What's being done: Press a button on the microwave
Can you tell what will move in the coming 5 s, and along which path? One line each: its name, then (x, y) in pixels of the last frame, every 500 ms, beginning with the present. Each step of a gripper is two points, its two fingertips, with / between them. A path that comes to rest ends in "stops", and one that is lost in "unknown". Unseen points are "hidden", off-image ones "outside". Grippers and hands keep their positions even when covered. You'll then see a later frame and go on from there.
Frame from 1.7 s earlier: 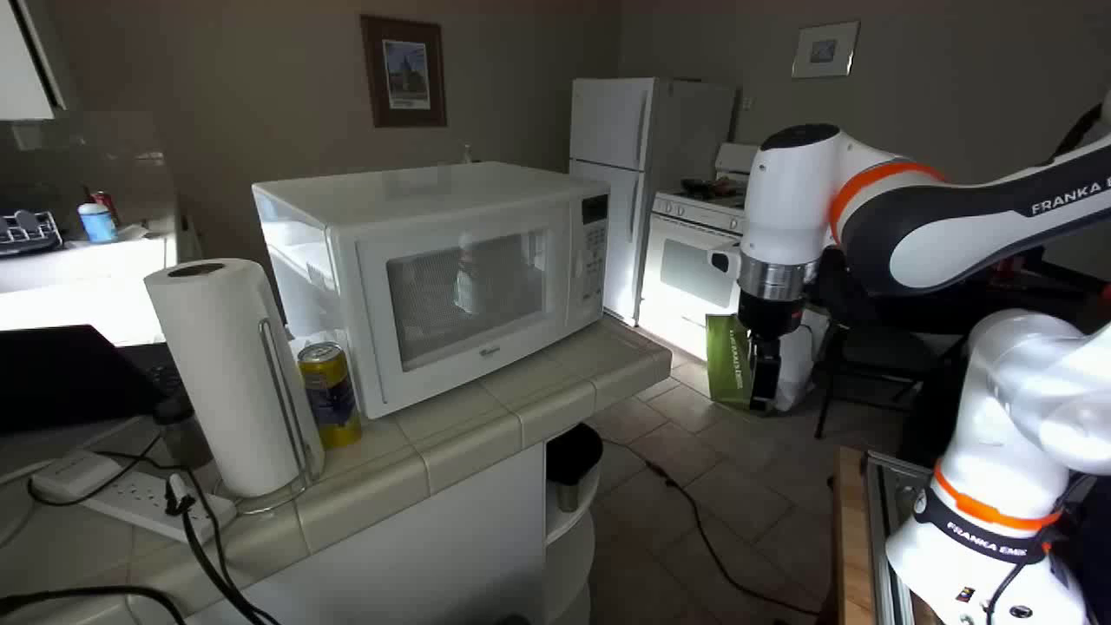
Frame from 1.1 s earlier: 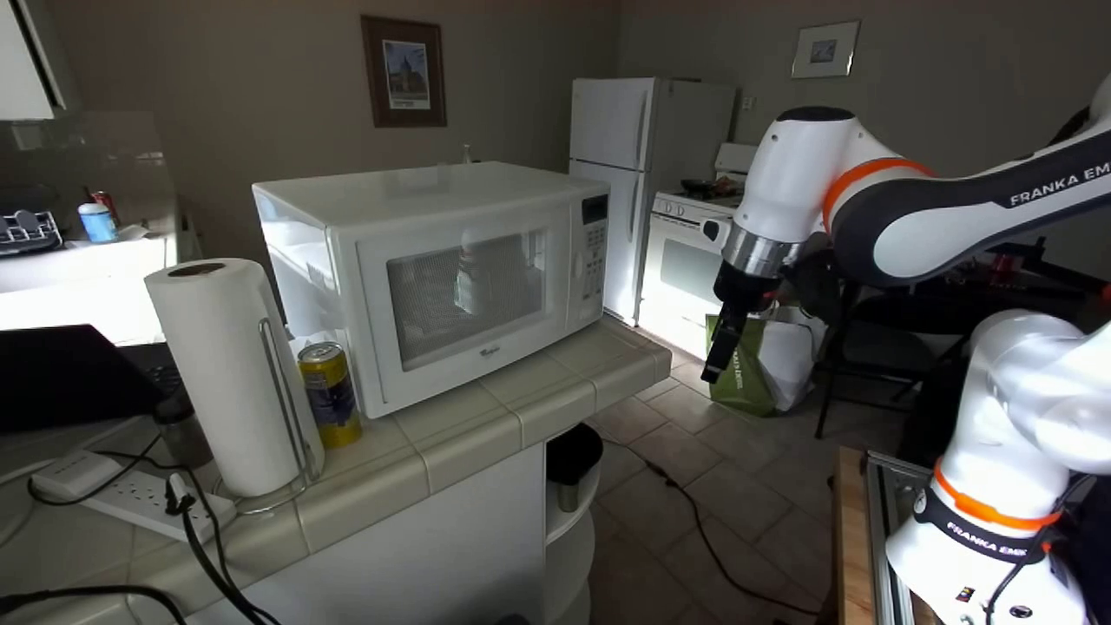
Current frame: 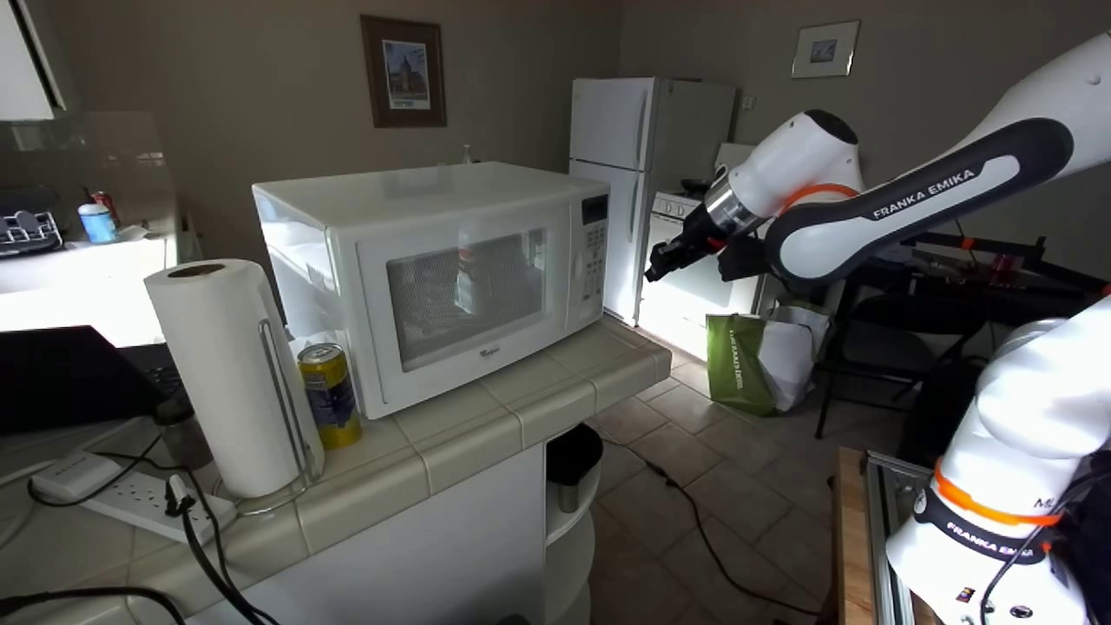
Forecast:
gripper: (651, 278)/(646, 279) (659, 286)/(658, 286) (647, 279)/(646, 279) (628, 279)/(628, 279) (628, 277)/(628, 278) (618, 279)/(618, 279) (603, 281)/(603, 281) (595, 284)/(594, 285) stops

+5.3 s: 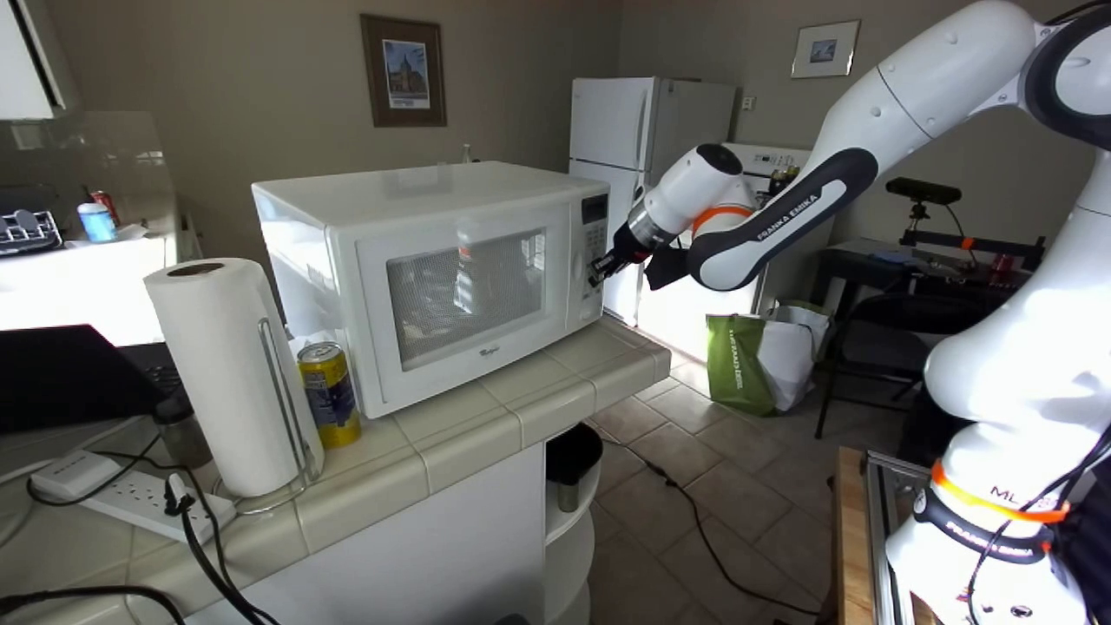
gripper: (592, 285)/(591, 285) (585, 300)/(584, 300) (583, 308)/(583, 308) (582, 316)/(582, 316) (583, 311)/(583, 311) (589, 307)/(588, 307) stops

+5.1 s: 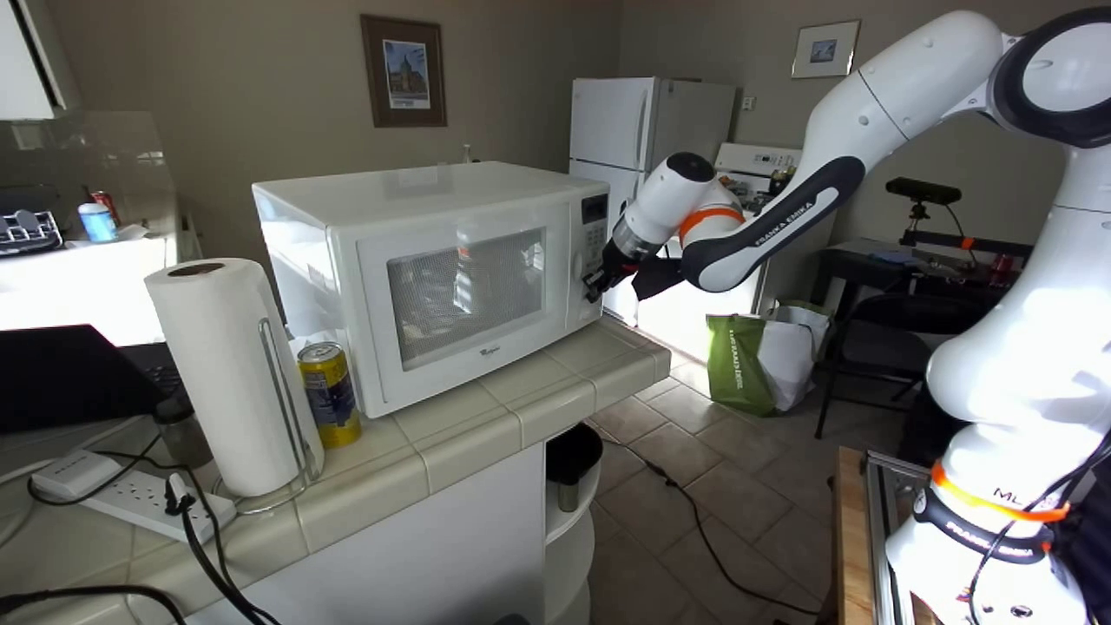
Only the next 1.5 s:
gripper: (590, 300)/(589, 300) (591, 312)/(590, 312) (585, 337)/(585, 337) (599, 306)/(582, 308)

